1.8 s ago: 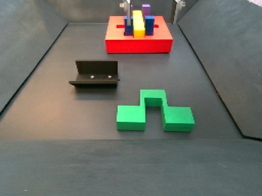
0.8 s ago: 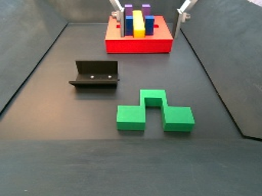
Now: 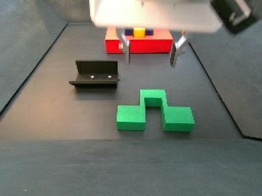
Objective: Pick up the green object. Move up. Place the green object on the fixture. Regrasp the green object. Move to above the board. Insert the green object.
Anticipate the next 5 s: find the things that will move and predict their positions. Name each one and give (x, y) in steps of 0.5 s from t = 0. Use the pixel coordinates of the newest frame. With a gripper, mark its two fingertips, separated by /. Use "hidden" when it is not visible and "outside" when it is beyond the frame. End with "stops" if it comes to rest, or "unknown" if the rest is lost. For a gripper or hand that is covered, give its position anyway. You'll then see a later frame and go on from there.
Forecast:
gripper: (127, 62)/(169, 65) (128, 77)/(166, 79) (129, 80)/(166, 82) (129, 80)/(166, 83) (131, 84)/(166, 87) (132, 88)/(167, 90) (135, 94)/(168, 96) (136, 100)/(168, 101) (144, 99)/(158, 100) (144, 96)/(158, 96) (147, 95)/(161, 96)

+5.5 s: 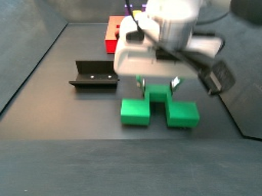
green arch-shaped block: (160, 108) (160, 95) (149, 91) (127, 78) (112, 65) (96, 55) (77, 45) (61, 37) (62, 30) (62, 20) (70, 25)
gripper: (147, 94)/(162, 95) (146, 81)/(162, 83) (140, 76)/(157, 79) (118, 60)/(136, 64) (105, 50)/(123, 52) (91, 37)/(110, 39) (72, 27)/(91, 30) (58, 15)/(78, 19) (57, 9)/(78, 10) outside (64, 4)/(81, 6)

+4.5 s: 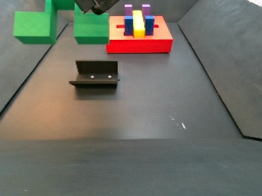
green arch-shaped block: (62, 20) (70, 25) (76, 41) (82, 55) (85, 61) (86, 63) (86, 64) (85, 65) stops
gripper: outside (64, 4)/(81, 6) (72, 26)/(86, 26) (74, 36)/(87, 36) (78, 43)/(92, 43) (79, 46)/(92, 46) (78, 46)/(91, 47) (71, 47)/(100, 47) (67, 38)/(97, 39) (59, 17)/(92, 19) (62, 19)/(93, 20)

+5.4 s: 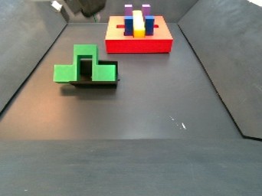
gripper: (66, 19)/(95, 19) (71, 19)/(98, 17) (76, 16)/(101, 13) (76, 16)/(103, 12) (76, 16)/(104, 12) (74, 28)/(104, 22) (74, 30)/(104, 25) (73, 29)/(103, 26) (74, 28)/(103, 30) (66, 35)/(97, 35) (64, 39)/(95, 39)

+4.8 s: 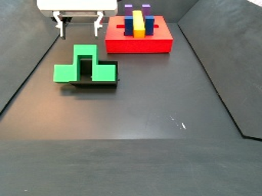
green arch-shaped block: (85, 66) (85, 66) (85, 66) (85, 66) (85, 66) (85, 66) (85, 66) (85, 66) (85, 63) (85, 60) (85, 59)
gripper: (63, 37)/(94, 37) (66, 43)/(96, 42) (69, 50)/(99, 49) (71, 56)/(100, 55) (70, 59)/(99, 58) (69, 61)/(99, 60) (71, 62)/(100, 61) (79, 61)/(92, 61) (78, 62)/(91, 61) (80, 61)/(93, 61) (72, 30)/(88, 29)

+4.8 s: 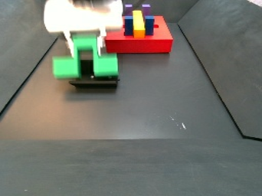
green arch-shaped block: (85, 59) hidden hidden hidden hidden hidden hidden hidden hidden (132, 1) (137, 3)
gripper: (78, 53)/(92, 53) outside outside outside outside outside outside outside outside outside outside

